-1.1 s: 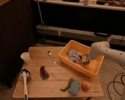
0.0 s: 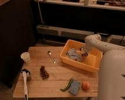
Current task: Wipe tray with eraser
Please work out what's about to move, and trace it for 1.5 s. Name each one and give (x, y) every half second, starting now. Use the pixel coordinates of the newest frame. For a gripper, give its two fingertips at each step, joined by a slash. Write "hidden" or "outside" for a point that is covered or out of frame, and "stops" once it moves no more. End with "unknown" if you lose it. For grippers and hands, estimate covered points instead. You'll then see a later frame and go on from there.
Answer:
robot's right gripper: (84, 52)/(84, 52) (80, 53)/(80, 53) (78, 58)/(79, 58) (82, 60)/(82, 60)

